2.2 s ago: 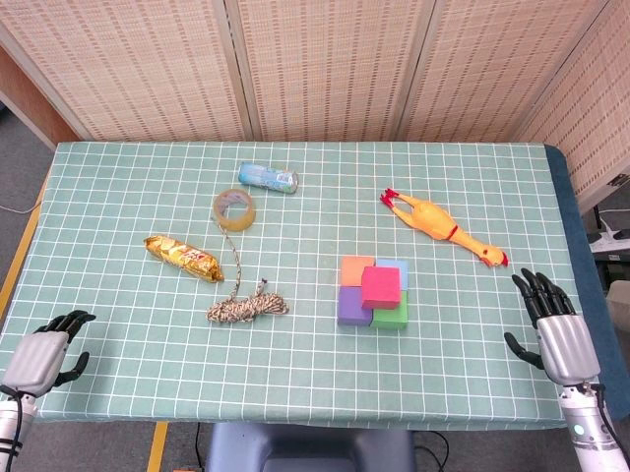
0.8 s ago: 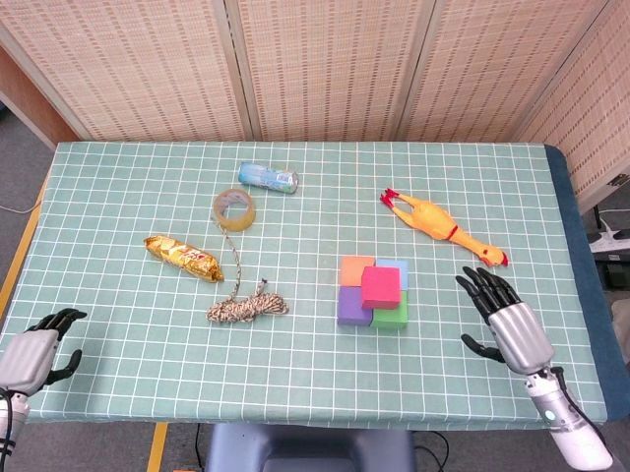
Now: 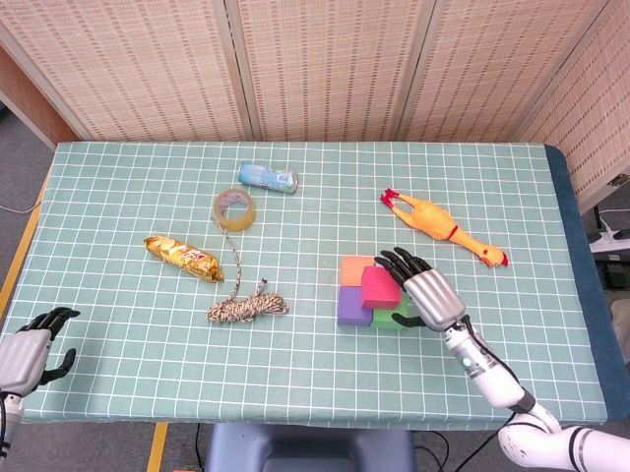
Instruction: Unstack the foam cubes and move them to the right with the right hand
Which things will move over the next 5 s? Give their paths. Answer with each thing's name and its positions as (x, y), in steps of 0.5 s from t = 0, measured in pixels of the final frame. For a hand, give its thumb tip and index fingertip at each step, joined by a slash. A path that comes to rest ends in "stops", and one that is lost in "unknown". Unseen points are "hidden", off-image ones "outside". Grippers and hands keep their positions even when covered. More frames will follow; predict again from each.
pink foam cube: (381, 287) (380, 286) (410, 277) (450, 287) (490, 302) stops
blue foam cube: (391, 278) (391, 278) (391, 278) (391, 278) (391, 278) (391, 278) (391, 278) (385, 278) (372, 279) (365, 281) (364, 282)
orange foam cube: (357, 274) (357, 273) (356, 272) (356, 272) (356, 272) (356, 272) (356, 272) (353, 272) (341, 271) (335, 270) (334, 270)
purple foam cube: (355, 306) (355, 305) (354, 305) (354, 305) (354, 305) (354, 305) (354, 305) (353, 305) (345, 308) (340, 311) (339, 313)
right hand: (393, 316)/(375, 259) (383, 306)/(369, 264) (408, 297)/(400, 257) (449, 305)/(444, 258) (492, 319)/(488, 263) (456, 314)/(444, 266) (437, 320)/(422, 278) (417, 316)/(403, 276) (406, 322)/(390, 279) (401, 333)/(382, 286) (404, 343)/(385, 294)

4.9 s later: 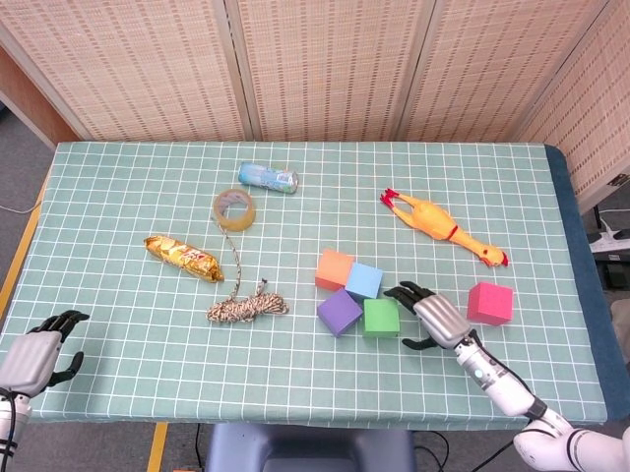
green foam cube: (381, 318) (380, 318) (363, 322) (361, 330) (352, 330) (345, 326) (345, 326) (345, 328) (377, 322) (429, 358) (445, 365)
purple foam cube: (340, 313) (339, 313) (325, 311) (325, 311) (318, 311) (307, 311) stops
right hand: (404, 341)/(385, 293) (405, 348)/(385, 299) (390, 344)/(373, 300) (390, 335)/(390, 322) (382, 347)/(369, 316) (375, 349)/(357, 309) (367, 356)/(348, 306) (348, 349)/(336, 309) (380, 342)/(368, 303) (435, 380)/(417, 336) (440, 387)/(417, 331)

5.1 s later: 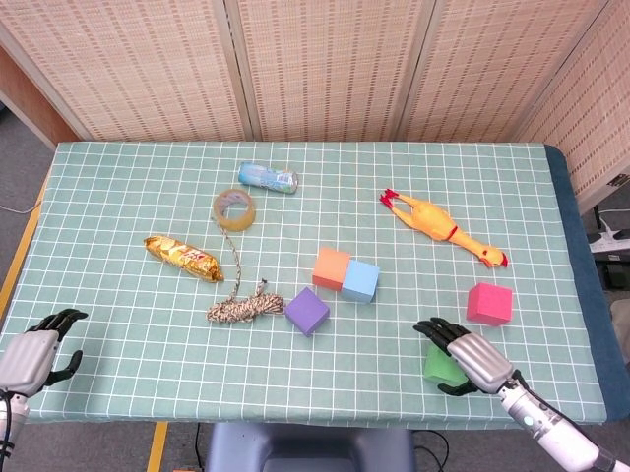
blue foam cube: (360, 281) (360, 281) (360, 281) (359, 280) (359, 279) (365, 279) (407, 280) (437, 279) (441, 282) (439, 287) (440, 287)
right hand: (439, 386)/(414, 327) (409, 349)/(392, 292) (376, 311)/(366, 257) (362, 302)/(354, 255) (361, 297)/(354, 261) (367, 296)/(363, 269) (408, 299)/(403, 271) (438, 298)/(433, 268) (431, 299)/(424, 261) (409, 303)/(399, 253) (363, 295)/(350, 246)

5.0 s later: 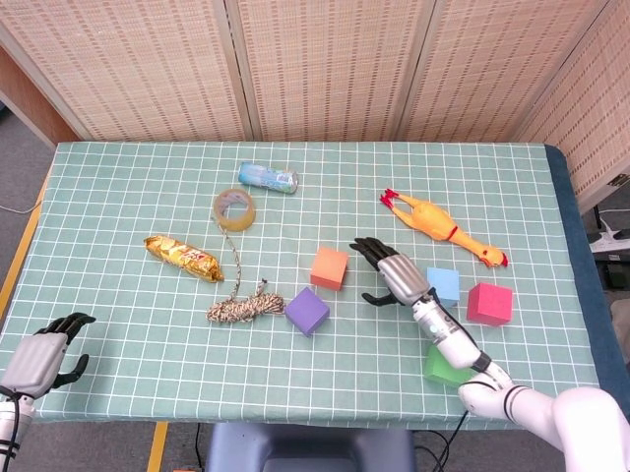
orange foam cube: (329, 268) (329, 268) (328, 267) (332, 271) (359, 289) (386, 309) (392, 324) (395, 336) (405, 340) (403, 347) (401, 349)
right hand: (363, 295)/(350, 246) (338, 289)/(327, 238) (328, 284)/(319, 245) (332, 289)/(324, 259) (359, 308)/(350, 278) (386, 328)/(377, 297) (394, 342)/(381, 308) (398, 352)/(379, 312) (409, 354)/(387, 305) (427, 351)/(409, 294) (452, 341)/(440, 285)

